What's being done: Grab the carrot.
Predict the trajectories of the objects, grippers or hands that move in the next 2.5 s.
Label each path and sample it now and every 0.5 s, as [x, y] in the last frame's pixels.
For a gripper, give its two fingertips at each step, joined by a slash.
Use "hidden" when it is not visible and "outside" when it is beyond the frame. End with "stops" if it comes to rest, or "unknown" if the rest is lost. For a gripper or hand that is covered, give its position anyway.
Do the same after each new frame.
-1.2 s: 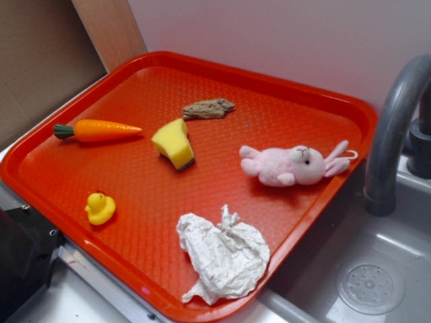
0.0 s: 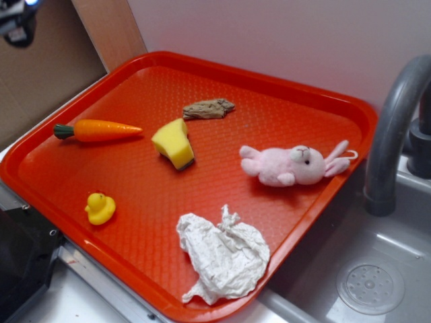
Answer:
orange toy carrot: [96, 131] [96, 131] [96, 131] [96, 131] [116, 106] [137, 82]
black robot gripper: outside outside outside [89, 157]/[100, 121] [122, 130]/[120, 100] [155, 102]/[140, 79]

